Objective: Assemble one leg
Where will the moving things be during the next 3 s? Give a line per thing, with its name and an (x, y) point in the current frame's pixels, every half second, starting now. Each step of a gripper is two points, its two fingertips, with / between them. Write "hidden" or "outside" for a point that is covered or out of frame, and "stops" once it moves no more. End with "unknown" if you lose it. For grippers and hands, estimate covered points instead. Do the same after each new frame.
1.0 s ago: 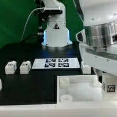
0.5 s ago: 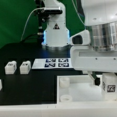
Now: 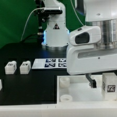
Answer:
gripper: (96, 87)/outside (103, 86)/(115, 86) (104, 84)/(113, 87) (109, 84)/(110, 88) (110, 83)/(109, 89) (112, 75)/(111, 84) (114, 74)/(113, 83)

